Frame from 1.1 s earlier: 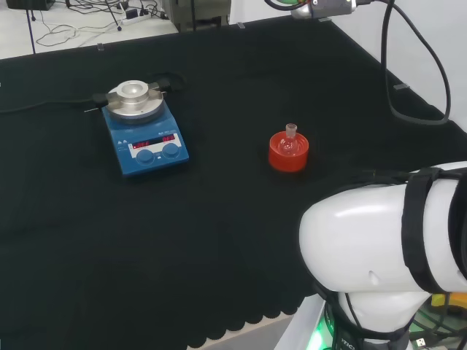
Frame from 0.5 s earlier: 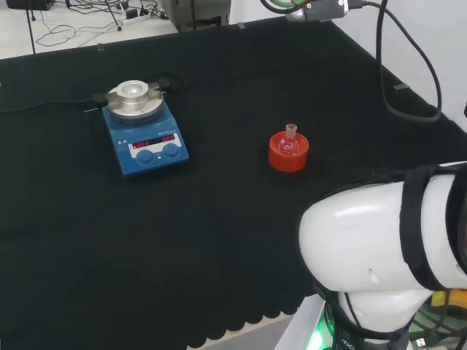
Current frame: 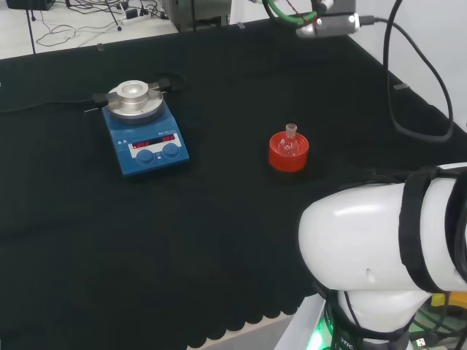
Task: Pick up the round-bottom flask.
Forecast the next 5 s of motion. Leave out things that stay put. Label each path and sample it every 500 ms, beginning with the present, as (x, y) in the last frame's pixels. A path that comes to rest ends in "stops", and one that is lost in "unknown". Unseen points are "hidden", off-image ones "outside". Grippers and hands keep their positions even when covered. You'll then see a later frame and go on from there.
robot's hand: outside (274, 5) (280, 41) (283, 65) (288, 78) (292, 103) (291, 114) (290, 127) (292, 126) (291, 129) (292, 130)

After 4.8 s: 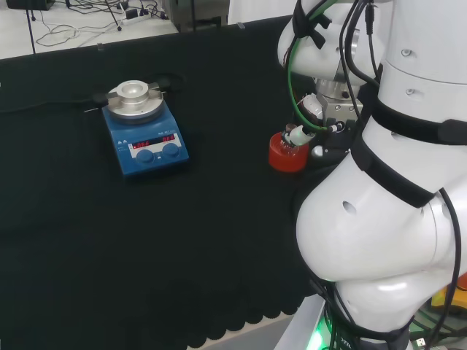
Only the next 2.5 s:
clear glass round-bottom flask: (290, 141) (290, 141) (289, 141) (289, 141) (289, 135) (288, 122)
robot's hand: (291, 129) (290, 132) (290, 131) (291, 133) (293, 132) (292, 118)

